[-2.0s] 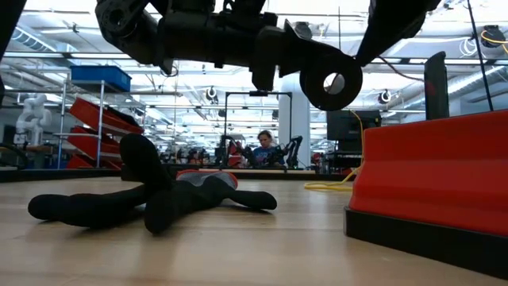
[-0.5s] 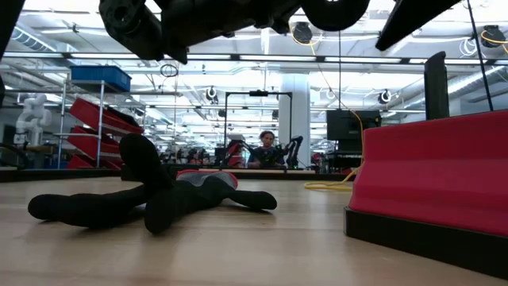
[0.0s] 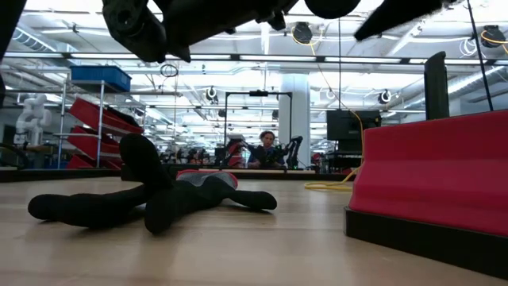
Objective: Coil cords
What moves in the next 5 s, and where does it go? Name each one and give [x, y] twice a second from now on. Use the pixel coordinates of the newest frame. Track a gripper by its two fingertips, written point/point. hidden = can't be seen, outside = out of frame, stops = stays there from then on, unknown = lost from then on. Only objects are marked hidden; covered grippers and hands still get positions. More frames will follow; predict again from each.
black spool of red wire: [332, 2] [321, 53] [286, 112] [253, 164] [258, 173] stops
robot's left gripper: outside [323, 27]/[323, 26] [292, 114]/[292, 115] [263, 158]/[263, 159] [270, 166]/[270, 174] [274, 169]/[273, 182] [273, 122]/[272, 136] [243, 63]/[244, 69] [186, 37]/[186, 36] [155, 72]/[156, 70] [152, 60]/[154, 58]
robot's right gripper: [359, 35]/[359, 35] [353, 98]/[353, 98] [360, 106]/[360, 106] [362, 105]/[362, 105] [367, 106]/[367, 106] [375, 103]/[375, 103] [375, 86]/[375, 86] outside outside outside outside

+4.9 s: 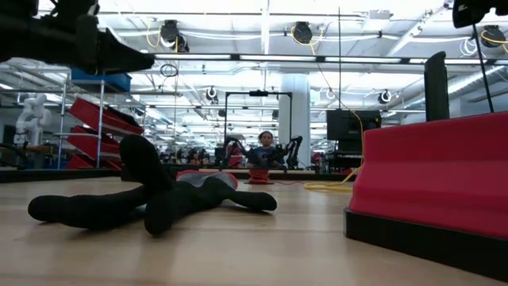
robot's left gripper: [152, 66]/[154, 63] [151, 58]/[152, 56] [150, 54]/[150, 52] [147, 45]/[146, 41] [145, 65]/[141, 61] [148, 68]/[147, 65] [153, 74]/[154, 73] [157, 80]/[158, 79] [158, 83]/[159, 81] [158, 88]/[158, 86] [158, 89]/[158, 87]
robot's right gripper: outside outside outside outside outside [439, 3]/[439, 3] [400, 45]/[400, 45] [392, 71]/[392, 71] [393, 61]/[393, 61] [389, 87]/[389, 87] [388, 90]/[388, 90]

